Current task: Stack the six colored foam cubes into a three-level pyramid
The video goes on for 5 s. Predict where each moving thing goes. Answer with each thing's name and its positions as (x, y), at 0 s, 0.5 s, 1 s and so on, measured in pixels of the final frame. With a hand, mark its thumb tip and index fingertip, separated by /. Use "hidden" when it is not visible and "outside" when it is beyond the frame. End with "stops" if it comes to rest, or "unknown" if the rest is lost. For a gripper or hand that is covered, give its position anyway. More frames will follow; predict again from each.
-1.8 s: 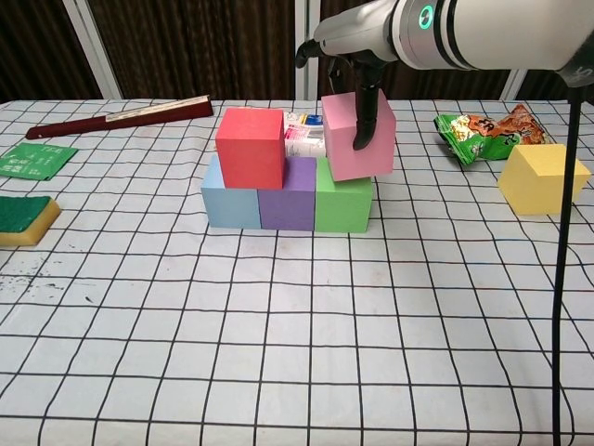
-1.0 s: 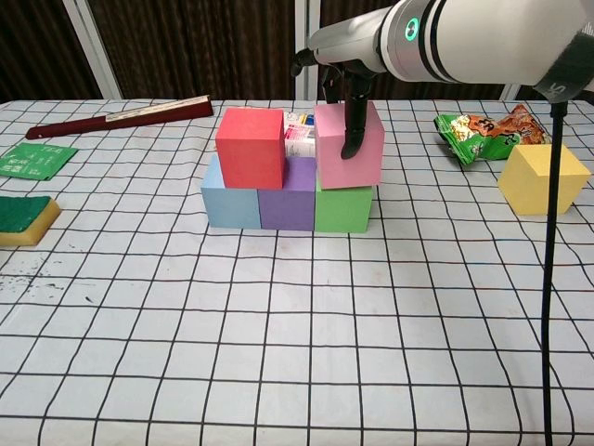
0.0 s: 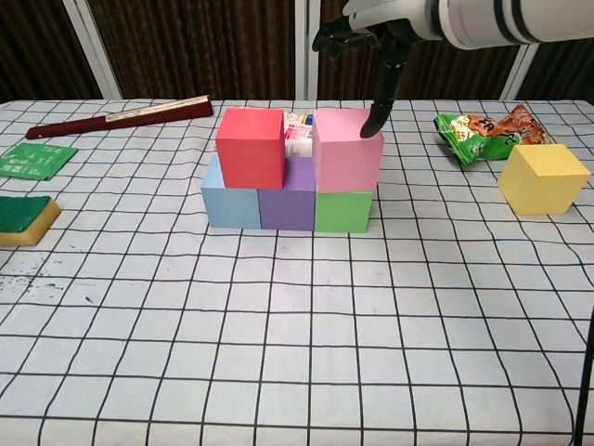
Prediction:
pink foam cube: (347, 150) (347, 150) (347, 150) (348, 148) (347, 144) (338, 142) (327, 139) (316, 147) (314, 145) stops
right robot hand: (365, 134)/(332, 56) (393, 150)/(364, 71) (373, 161)/(356, 96) (367, 159)/(354, 109) (362, 150)/(357, 103) (352, 148)/(351, 100) (340, 146)/(341, 97) (330, 153)/(331, 107) (327, 152)/(329, 106) (324, 154)/(328, 108) (323, 155)/(327, 110)

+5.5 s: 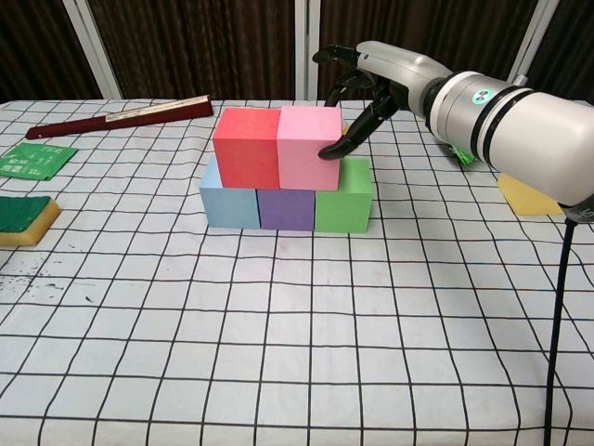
yellow foam cube: (543, 179) (543, 179) (543, 179) (543, 179) (543, 179) (543, 179) (541, 175) (542, 177) (543, 179) (537, 166) (520, 79)
right robot hand: (322, 154)/(327, 110) (321, 157)/(327, 111) (324, 163)/(317, 104) (422, 118)/(412, 35) (539, 137)/(516, 53) (582, 182)/(547, 113) (562, 174)/(546, 135) (565, 141)/(558, 86) (580, 167)/(549, 98) (564, 177)/(539, 125) (542, 90)/(532, 37)

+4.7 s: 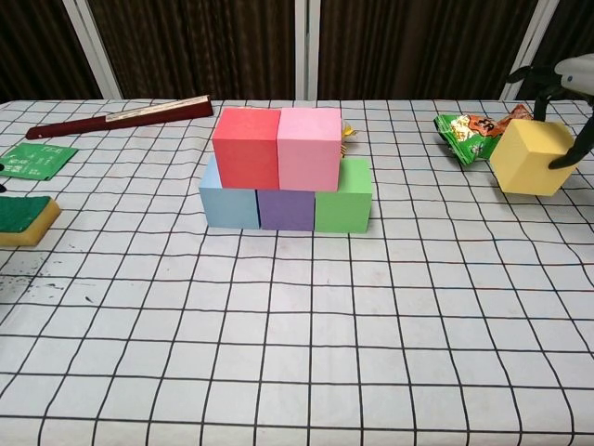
yellow foam cube: (534, 157) (473, 47) (363, 17) (289, 48) (260, 61) (241, 69) (240, 73) (251, 79) (259, 83) (264, 86) (267, 88)
right robot hand: (551, 165)/(538, 123) (542, 90)/(532, 37) outside (308, 55)/(318, 32) (278, 73)/(292, 45) (258, 82)/(274, 53) (257, 87)/(273, 55) (267, 93)/(283, 62) (276, 101)/(290, 63) (290, 87)/(308, 32) (304, 66)/(319, 0)

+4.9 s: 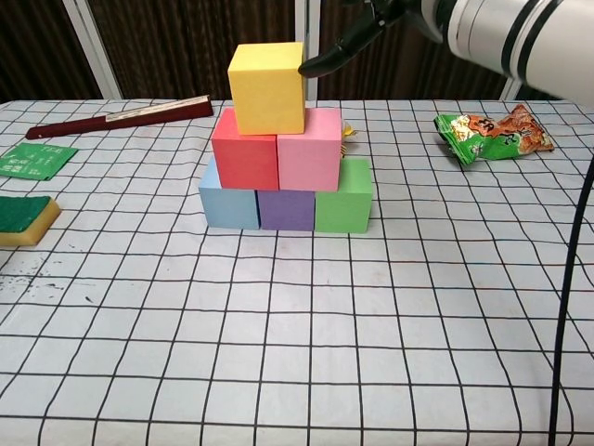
yellow foam cube: (267, 88) (267, 88) (267, 88) (264, 82) (271, 35) hidden hidden hidden hidden hidden hidden
right robot hand: (303, 71)/(325, 0) (304, 58)/(298, 5) (287, 84)/(281, 33) (278, 80)/(280, 37) (291, 29)/(291, 0) outside outside outside outside outside outside
left robot hand: outside outside outside outside outside outside (149, 127)/(175, 60) (246, 157)/(268, 85) (241, 156)/(252, 96) (243, 158)/(248, 110) (246, 159)/(242, 111)

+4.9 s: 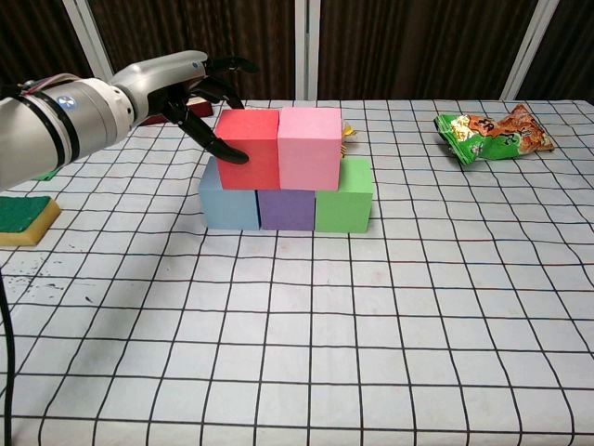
pink foam cube: (310, 149) (313, 148) (316, 148) (316, 148) (316, 148) (316, 148) (320, 147) (326, 147) (326, 147) (327, 147) (331, 147)
red foam cube: (248, 149) (251, 148) (253, 148) (253, 148) (252, 148) (252, 148) (257, 148) (264, 148) (264, 148) (265, 148) (269, 148)
blue foam cube: (230, 192) (230, 192) (230, 192) (230, 192) (230, 192) (230, 192) (235, 192) (243, 192) (243, 192) (245, 192) (249, 192)
purple foam cube: (288, 193) (289, 193) (289, 193) (289, 193) (289, 193) (289, 193) (293, 193) (299, 192) (299, 192) (300, 192) (304, 192)
green foam cube: (343, 195) (345, 194) (345, 194) (345, 194) (345, 194) (345, 194) (349, 194) (354, 193) stops
left robot hand: (245, 159)/(241, 111) (249, 157)/(245, 110) (251, 158)/(248, 111) (246, 159)/(250, 109) (207, 167)/(216, 110) (181, 184)/(190, 126) (197, 194)/(205, 139) (207, 193)/(216, 138) (206, 186)/(211, 131) (213, 182)/(217, 130) (219, 183)/(223, 131)

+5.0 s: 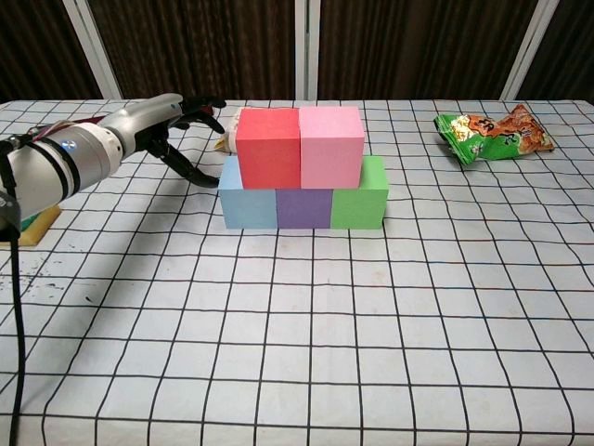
yellow foam cube: hidden hidden hidden (434, 0) (359, 9) (329, 35) (313, 57) (311, 61) (292, 73) (291, 82) (287, 88)
right robot hand: outside outside outside outside (373, 0)/(357, 0) (356, 25)/(343, 0) (335, 52)/(325, 13) (331, 59)/(321, 19) (312, 72)/(303, 32) (311, 80)/(302, 39) (305, 87)/(295, 30)
left robot hand: (219, 183)/(223, 131) (190, 168)/(192, 113) (161, 138)/(162, 78) outside outside outside outside outside outside outside outside

